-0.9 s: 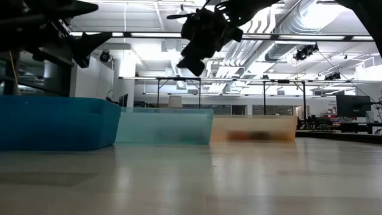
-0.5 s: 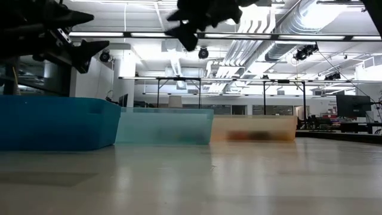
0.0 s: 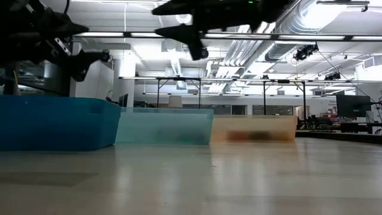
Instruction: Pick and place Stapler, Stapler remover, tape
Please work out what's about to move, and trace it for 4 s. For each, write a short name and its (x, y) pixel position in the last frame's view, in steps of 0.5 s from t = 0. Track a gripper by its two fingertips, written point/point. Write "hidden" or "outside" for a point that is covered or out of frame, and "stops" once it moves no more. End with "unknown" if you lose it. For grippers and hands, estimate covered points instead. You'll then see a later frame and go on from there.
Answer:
robot's left gripper: (103, 55)/(88, 32) (102, 63)/(88, 40) (102, 63)/(88, 40) (102, 63)/(88, 40) (102, 63)/(88, 40) (102, 63)/(88, 40) (102, 63)/(88, 40) (102, 63)/(88, 40) (99, 60)/(83, 36)
robot's right gripper: (151, 12)/(153, 29) (232, 3)/(232, 20) (280, 13)/(275, 30) (290, 44)/(285, 58) (294, 67)/(291, 77) (301, 67)/(295, 79) stops

